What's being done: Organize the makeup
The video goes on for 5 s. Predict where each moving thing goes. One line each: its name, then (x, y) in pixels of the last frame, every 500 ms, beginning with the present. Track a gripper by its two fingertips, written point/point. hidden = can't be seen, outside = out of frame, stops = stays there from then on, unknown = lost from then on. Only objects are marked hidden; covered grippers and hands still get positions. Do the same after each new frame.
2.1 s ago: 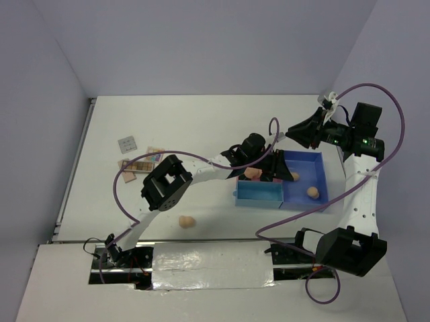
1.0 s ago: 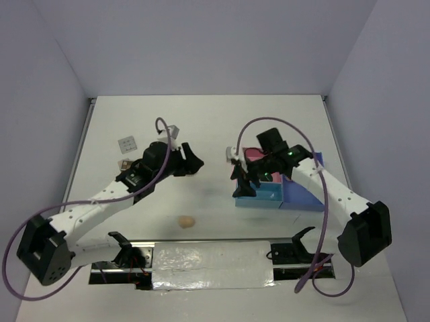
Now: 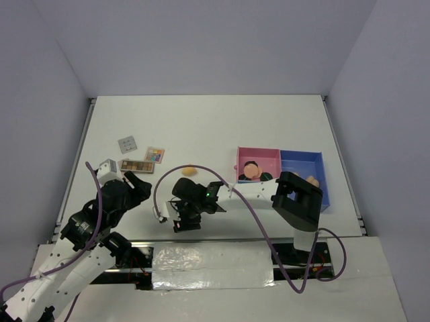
beige gourd-shaped makeup sponge: hidden hidden (207, 185) (248, 177) (288, 170) hidden hidden (309, 164) stops
orange teardrop makeup sponge: (189, 170) (189, 170) (189, 170) (189, 170) (189, 170) (189, 170) (189, 170) (189, 170) (189, 170) (196, 168) (221, 166)
robot's left gripper: (137, 191)/(150, 184) (137, 192)/(150, 185) (145, 191)/(157, 185) (155, 188)/(167, 182) (161, 185)/(174, 181) (169, 182)/(182, 179) (185, 167)/(192, 166) (188, 163)/(197, 162) (187, 167)/(194, 168) (192, 167)/(192, 167) (221, 160)/(221, 160)
robot's right gripper: (185, 230)/(181, 215) (183, 219)/(183, 217) (205, 175)/(206, 173) (270, 161)/(271, 160) (290, 166)/(291, 165) (288, 165)/(299, 162) (280, 161)/(290, 154) (277, 161)/(284, 155) (276, 161)/(283, 155) (276, 156)/(284, 150) (277, 148)/(285, 141)

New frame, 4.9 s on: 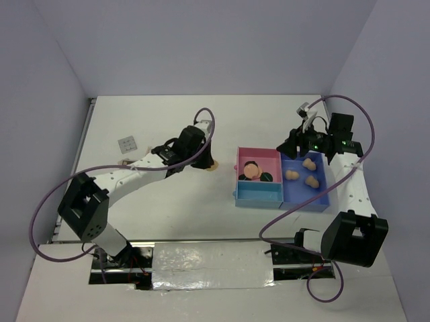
orange teardrop makeup sponge: (212, 165) (265, 170) (293, 175) (291, 189) (289, 196) stops
robot's left gripper: (212, 162)/(212, 162) (264, 165)/(264, 165) (294, 171)/(295, 171) (290, 178)/(295, 179) (287, 170)/(287, 170) (237, 157)/(240, 158) (164, 164)/(179, 161) (144, 169)/(160, 157) (147, 149)/(167, 147) (143, 152)/(162, 155) (146, 152)/(162, 154)
robot's right gripper: (277, 148)/(285, 141) (290, 133)/(295, 130) (297, 125)/(303, 123) (297, 125)/(303, 123) (295, 128)/(303, 123) (282, 134)/(294, 121) (249, 163)/(256, 147) stops

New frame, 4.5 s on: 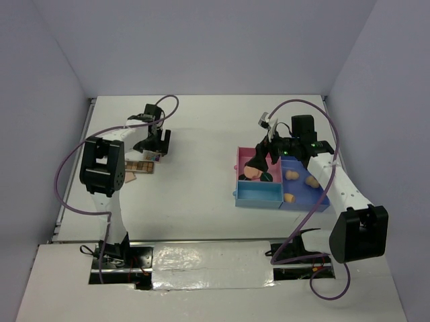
small multicolored eyeshadow palette: (153, 155) (154, 155) (158, 154) (203, 164) (243, 179) (260, 185) (260, 182) hidden (258, 193) stops
robot's left gripper: (142, 152)/(162, 155) (146, 152)/(162, 154) (150, 151)/(166, 152) (196, 153)/(209, 157) (236, 169)/(249, 175) (255, 175)/(270, 181) (256, 177)/(273, 182) (254, 177)/(272, 183) (255, 176)/(262, 178) (172, 167)/(186, 162) (132, 187)/(151, 177)
robot's right gripper: (247, 163)/(256, 148) (247, 164)/(256, 149) (248, 163)/(257, 149) (255, 159)/(266, 145) (270, 148)/(283, 136) (271, 148)/(284, 136) (271, 149)/(284, 137) (272, 149)/(285, 137) (272, 149)/(285, 137) (267, 157)/(273, 147) (258, 159)/(265, 148)

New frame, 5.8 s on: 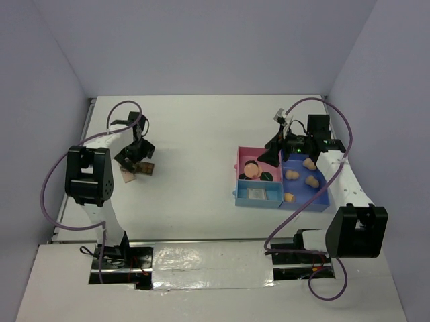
long brown eyeshadow palette: (138, 167) (138, 167) (139, 166) (142, 164) (179, 167) (223, 173) (238, 169) (240, 166) (240, 164) (250, 172) (259, 183)
robot's left gripper: (134, 172)/(148, 158) (129, 176)/(141, 162) (131, 171)/(140, 160) (134, 168)/(142, 158) (168, 166)/(178, 158) (219, 171)/(227, 170) (232, 171)/(240, 168) (233, 165)/(242, 162) (233, 164)/(241, 160) (220, 159)/(235, 153) (166, 170)/(179, 160)
robot's right gripper: (257, 158)/(264, 147) (257, 159)/(264, 147) (257, 159)/(264, 147) (258, 158)/(265, 147) (261, 157)/(268, 146) (266, 154)/(274, 143) (241, 166)/(249, 157) (240, 169)/(249, 163) (239, 169)/(241, 168) (251, 167)/(252, 165) (264, 189)/(265, 186)

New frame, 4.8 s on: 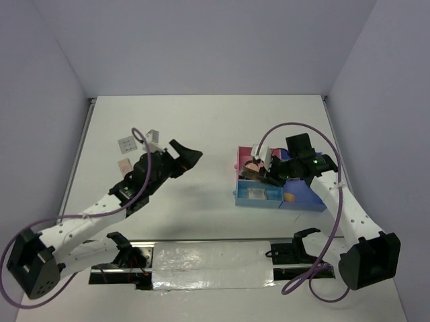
long brown eyeshadow palette: (256, 176) (261, 190) (261, 193) stops
pink rectangular blush palette: (127, 170) hidden hidden (127, 170) (127, 171) (128, 173) (141, 177) (181, 179) (197, 176) (202, 175) (212, 170)
robot's left gripper: (187, 161)/(201, 152) (150, 178)/(164, 165) (135, 179)/(147, 167) (116, 183)/(133, 171) (116, 172)/(132, 165) (118, 170)/(128, 165) (131, 171)/(140, 165) (177, 176)/(183, 169) (193, 175)/(200, 168) (196, 174)/(202, 166) (193, 170)/(203, 159)
robot's right gripper: (261, 180)/(262, 178) (267, 192)/(267, 189) (265, 194)/(266, 179) (248, 166)/(253, 153) (245, 168)/(251, 155) (247, 165)/(253, 152) (244, 165)/(249, 157) (210, 178)/(218, 169) (198, 183)/(208, 178) (202, 181)/(205, 180) (211, 174)/(212, 173)

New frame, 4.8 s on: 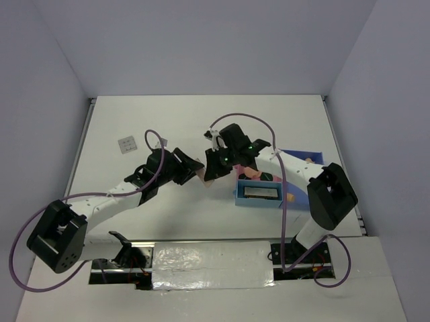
pink rectangular blush palette: (204, 173) (223, 165) (256, 190) (259, 191) stops
gray square makeup palette: (128, 144) (128, 144) (128, 144) hidden hidden (128, 144) (127, 144) (146, 152) (176, 164) (193, 172) (209, 180)
robot's left gripper: (196, 172)/(203, 165) (183, 166)/(195, 155) (167, 173)/(183, 164) (151, 172)/(167, 163) (124, 157)/(142, 149) (115, 148)/(134, 144) (118, 147)/(134, 143) (130, 158)/(143, 152) (179, 173)/(191, 174) (199, 174)/(210, 182) (202, 175)/(214, 183)
robot's right gripper: (205, 179)/(207, 178) (230, 171)/(230, 169) (264, 192)/(264, 190) (268, 198)/(268, 188) (251, 178)/(259, 157) (241, 165)/(252, 149) (240, 162)/(250, 147) (235, 160)/(244, 150) (225, 160)/(230, 158) (206, 178)/(213, 177) (205, 178)/(212, 178)

